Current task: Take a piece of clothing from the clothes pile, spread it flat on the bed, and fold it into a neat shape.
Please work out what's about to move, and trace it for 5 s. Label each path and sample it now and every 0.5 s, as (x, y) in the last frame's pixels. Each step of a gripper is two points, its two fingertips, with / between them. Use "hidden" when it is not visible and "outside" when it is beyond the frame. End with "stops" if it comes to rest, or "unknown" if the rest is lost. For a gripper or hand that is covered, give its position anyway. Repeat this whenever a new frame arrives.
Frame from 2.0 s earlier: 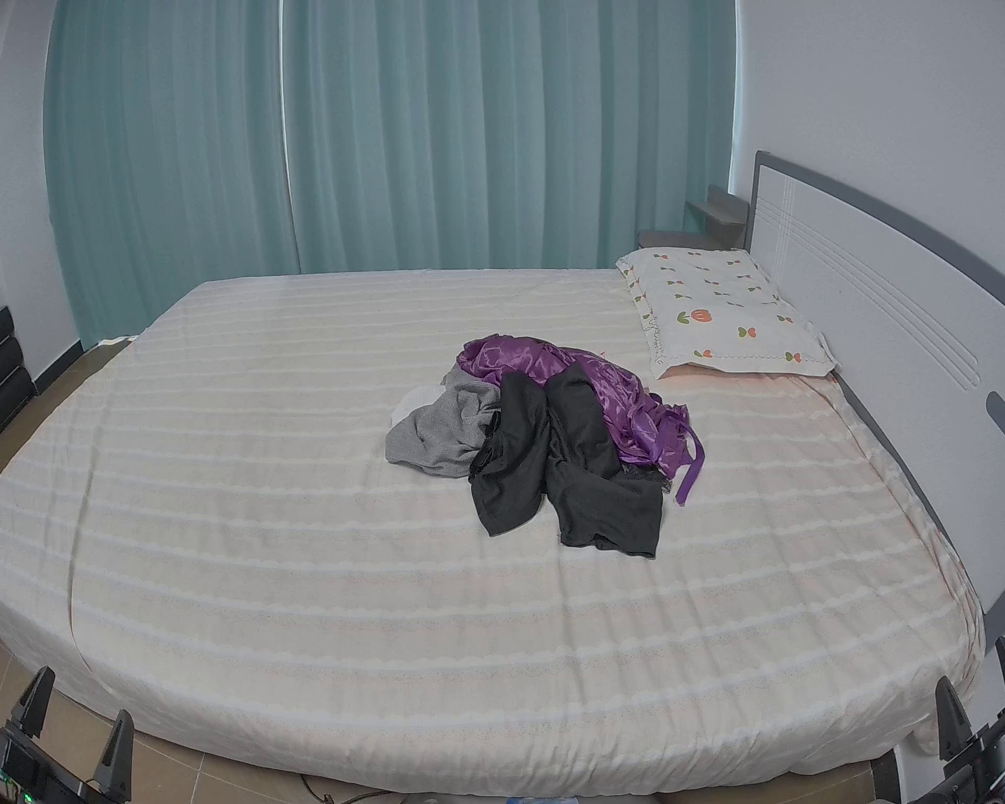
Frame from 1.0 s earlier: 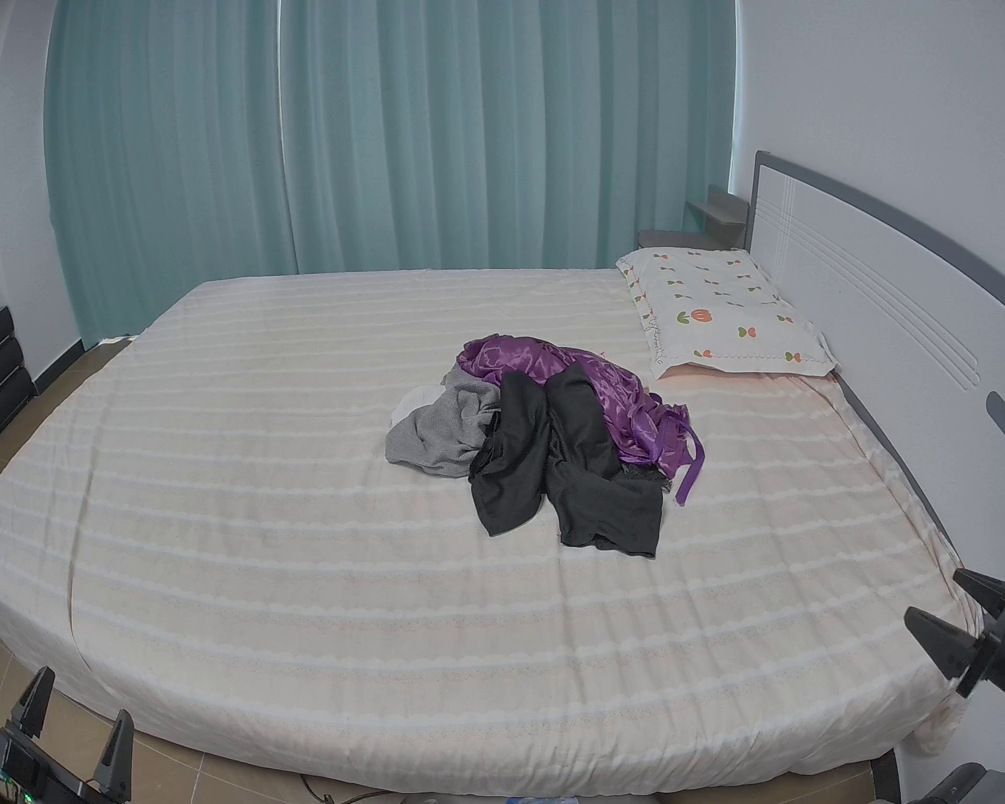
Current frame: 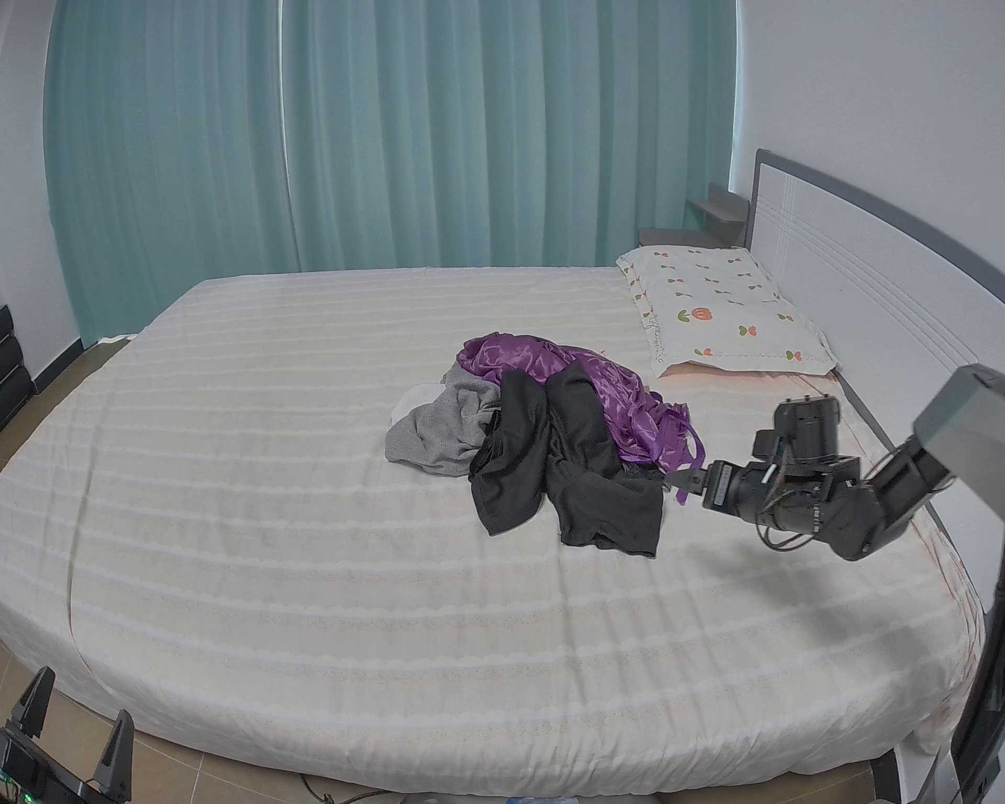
black T-shirt: (565, 463) (565, 463) (565, 463) (566, 462) (568, 460) (571, 464) (619, 463) (655, 464) (652, 475) (643, 485) (637, 489)
robot's left gripper: (51, 670)/(124, 712) (51, 670)/(124, 712) (51, 670)/(124, 712) (51, 670)/(124, 712) (51, 670)/(124, 712) (51, 670)/(124, 712) (51, 669)/(123, 711) (10, 632)/(66, 669) (83, 615)/(152, 674) (200, 617)/(272, 666) (342, 617)/(417, 651)
robot's right gripper: (670, 480)/(726, 498) (625, 504)/(674, 528) (614, 503)/(663, 526) (621, 516)/(633, 522) (626, 514)/(629, 516) (646, 478)/(648, 480) (675, 361)/(677, 364) (730, 254)/(730, 259) (724, 271)/(724, 276) (704, 289)/(705, 293) (693, 293)/(695, 297)

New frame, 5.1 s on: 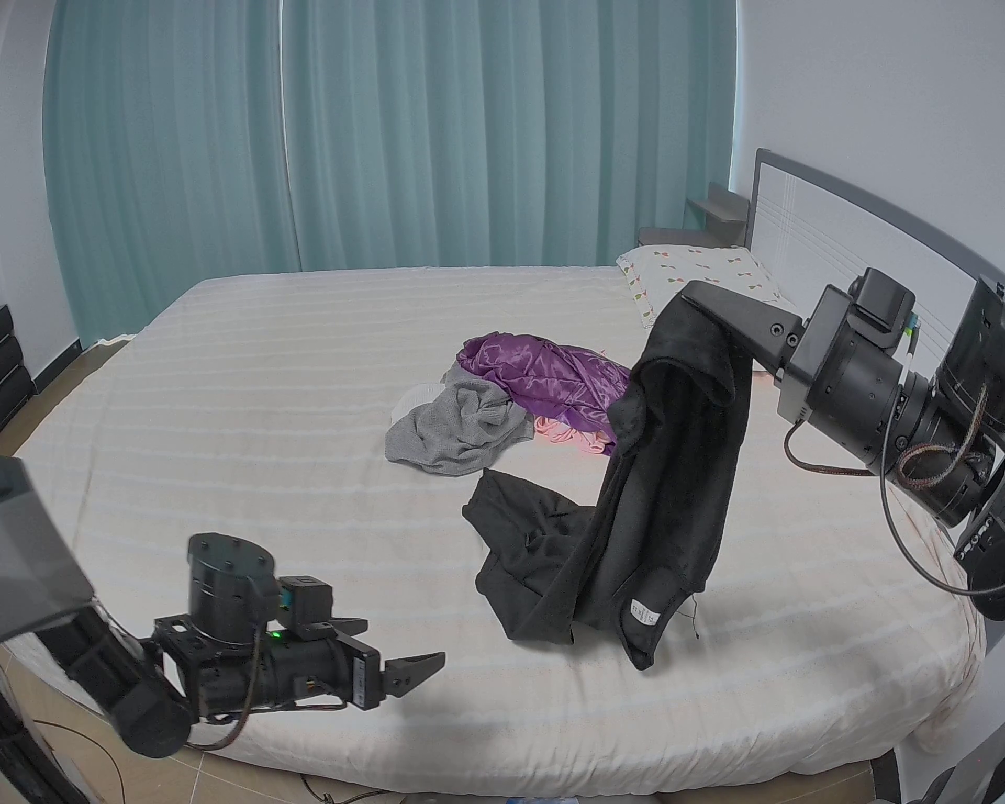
black T-shirt: (636, 490) (631, 478) (633, 474) (640, 464) (640, 463) (632, 482) (609, 489) (565, 441) (561, 493) (557, 545) (559, 565)
robot's left gripper: (365, 622)/(440, 653) (477, 614)/(554, 627) (499, 571)/(571, 575) (407, 526)/(478, 523) (426, 540)/(495, 542) (448, 534)/(453, 534) (369, 466)/(374, 464) (300, 377)/(305, 374) (331, 502)/(335, 499) (334, 544)/(339, 542) (333, 537)/(337, 534)
robot's right gripper: (691, 292)/(692, 295) (678, 270)/(679, 274) (680, 267)/(681, 271) (715, 249)/(716, 253) (722, 250)/(724, 254) (732, 274)/(733, 278) (735, 315)/(737, 318) (771, 245)/(773, 248) (731, 419)/(733, 421) (718, 474)/(720, 476) (716, 480)/(719, 482)

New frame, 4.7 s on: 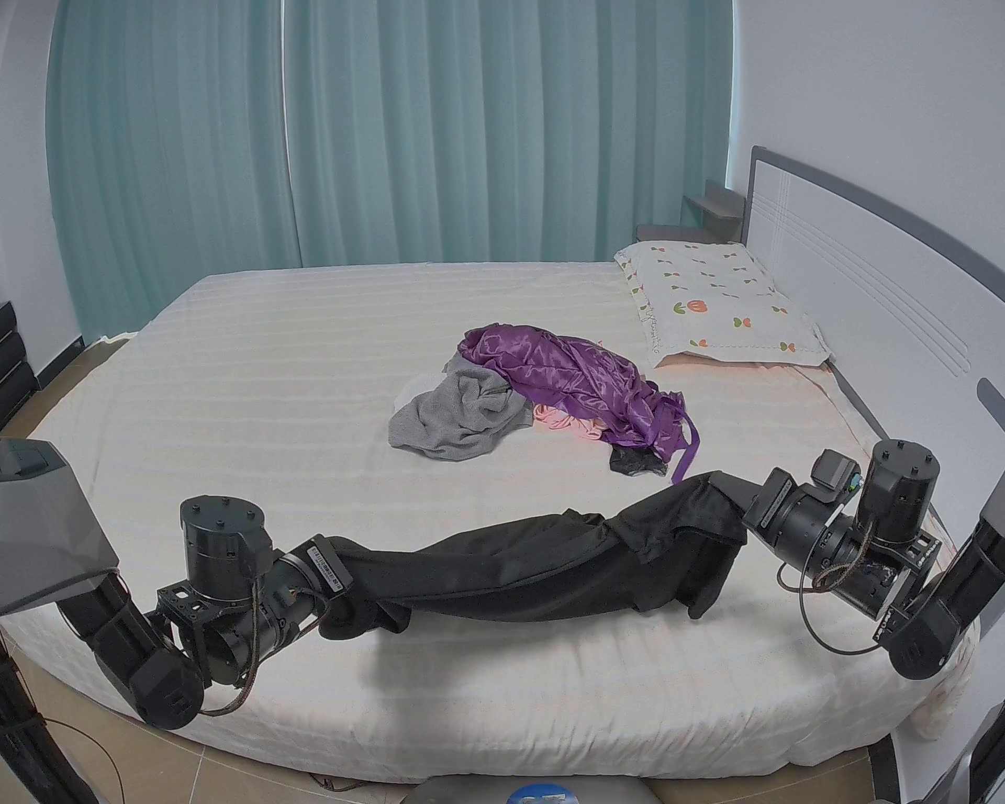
black T-shirt: (556, 565) (561, 564) (566, 563) (572, 562) (576, 566) (581, 569) (586, 573) (589, 579) (584, 584) (586, 518) (587, 452)
robot's left gripper: (333, 550)/(337, 547) (333, 533)/(337, 530) (329, 520)/(333, 517) (327, 518)/(331, 515) (327, 518)/(331, 514) (327, 517)/(331, 513) (327, 516)/(331, 512) (328, 520)/(332, 517) (320, 531)/(324, 527) (285, 495)/(290, 492) (292, 412)/(297, 408)
robot's right gripper: (717, 479)/(719, 481) (716, 479)/(718, 482) (720, 470)/(722, 472) (723, 466)/(725, 468) (725, 462)/(727, 464) (725, 461)/(728, 464) (728, 462)/(730, 464) (731, 469)/(733, 471) (761, 495)/(763, 498) (828, 440)/(830, 443) (877, 251)/(878, 256)

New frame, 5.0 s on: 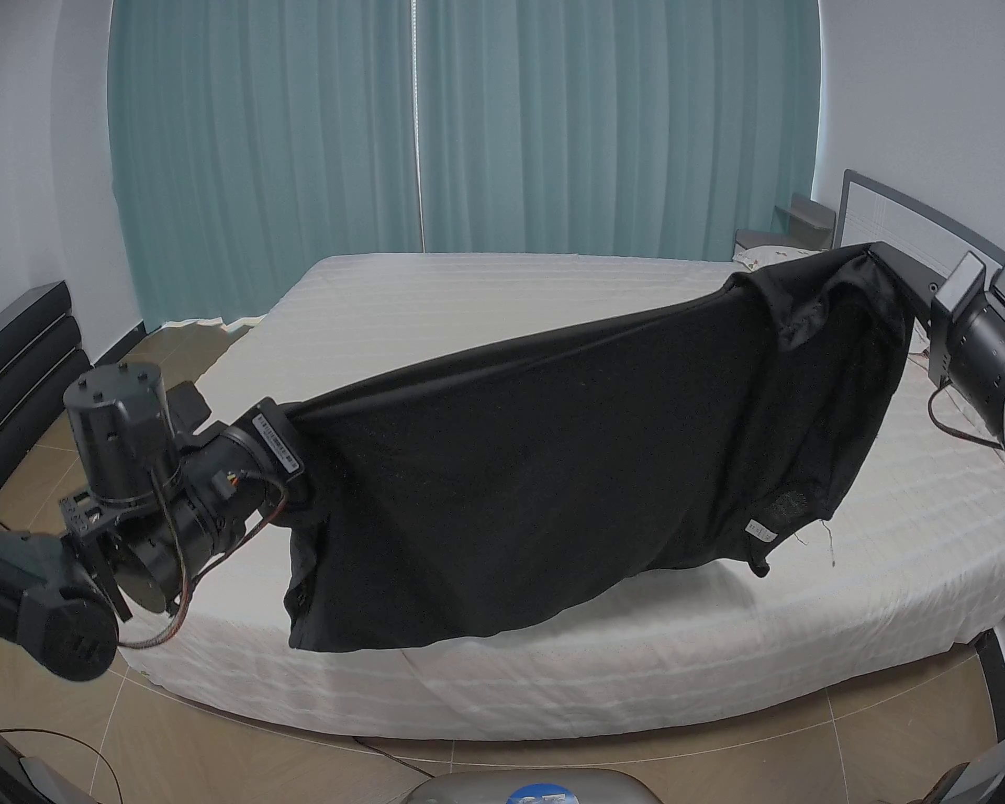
black T-shirt: (587, 452) (584, 470) (566, 523) (551, 561) (546, 571) (546, 581) (545, 589) (545, 589) (545, 589) (542, 571) (524, 566)
robot's left gripper: (292, 412)/(297, 408) (323, 384)/(328, 380) (358, 430)/(362, 427) (383, 467)/(397, 454) (353, 477)/(397, 432) (351, 525)/(399, 485) (342, 525)/(389, 483) (314, 559)/(359, 511) (306, 605)/(354, 557) stops
robot's right gripper: (877, 251)/(878, 256) (807, 256)/(809, 260) (731, 317)/(734, 320) (688, 379)/(707, 399) (702, 371)/(736, 416) (690, 438)/(728, 479) (694, 448)/(728, 494) (711, 475)/(741, 529) (736, 520)/(771, 565) (734, 524)/(770, 569) (729, 527)/(766, 572)

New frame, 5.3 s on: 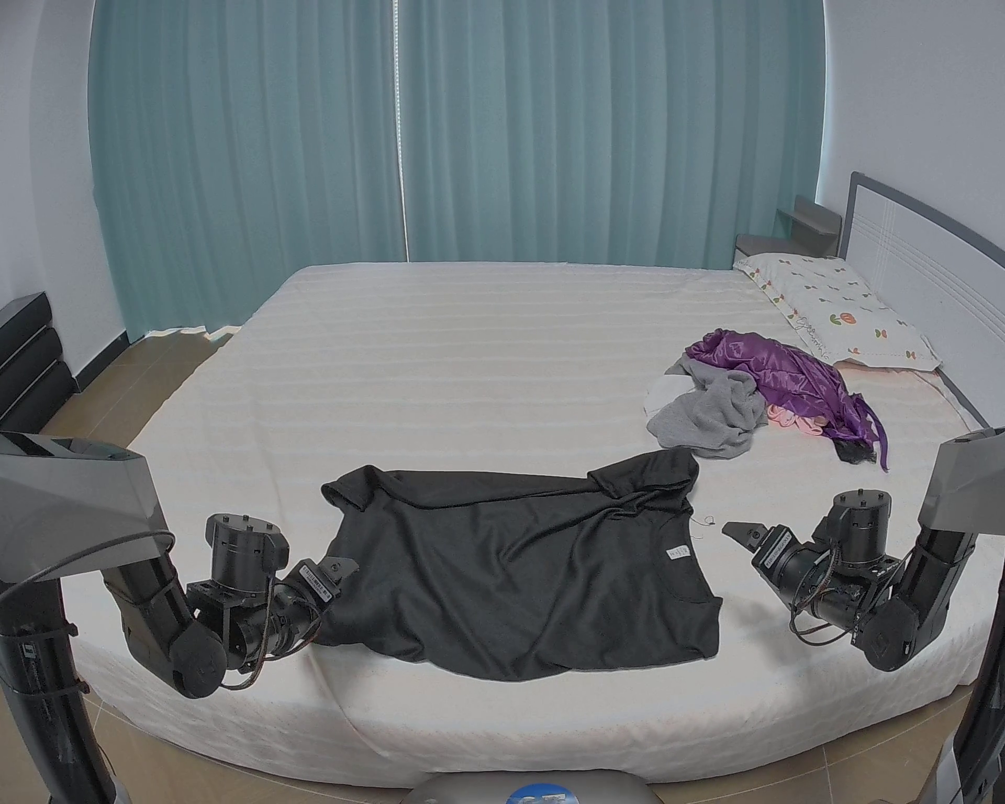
black T-shirt: (510, 565) (496, 573) (496, 575) (496, 574) (494, 573) (493, 571) (488, 562) (487, 550) stops
robot's left gripper: (306, 614)/(352, 565) (275, 628)/(326, 586) (251, 642)/(305, 606) (262, 616)/(267, 612) (252, 596)/(255, 594) (252, 595)/(255, 593) (253, 596)/(256, 594) (256, 602)/(259, 600) stops
robot's right gripper: (729, 529)/(765, 573) (728, 532)/(764, 576) (727, 537)/(764, 580) (715, 565)/(758, 602) (672, 617)/(722, 642) (689, 596)/(692, 597) (689, 521)/(691, 523) (670, 467)/(672, 469) (642, 457)/(677, 484) (647, 499)/(692, 531) (629, 565)/(680, 585)

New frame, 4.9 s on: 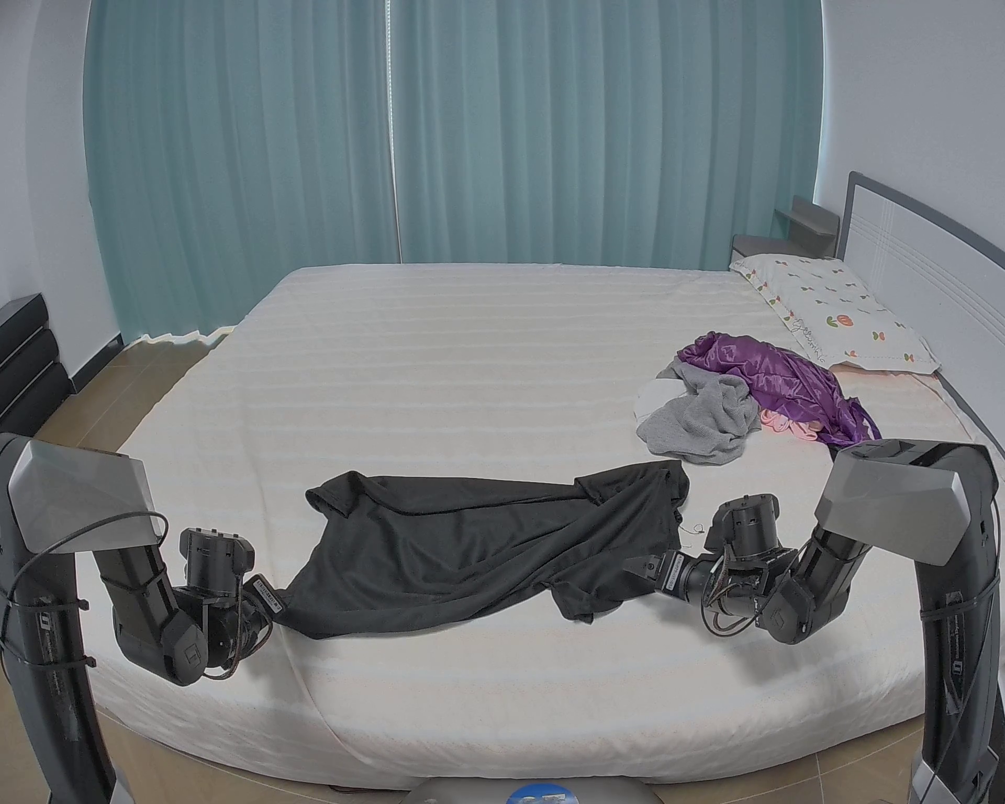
black T-shirt: (487, 546) (487, 546) (499, 557) (507, 566) (509, 570) (512, 575) (513, 578) (513, 577) (510, 571) stops
robot's left gripper: (258, 604)/(261, 602) (258, 605)/(261, 603) (259, 608)/(262, 606) (264, 618)/(267, 616) (264, 631)/(268, 630) stops
robot's right gripper: (632, 563)/(682, 584) (639, 564)/(650, 567) (668, 580)/(670, 581) (720, 614)/(722, 615) (738, 634)/(741, 636) (702, 622)/(744, 646) (696, 620)/(741, 643) (710, 597)/(712, 598) (705, 527)/(707, 528) (678, 515)/(697, 527) (687, 544)/(732, 570)

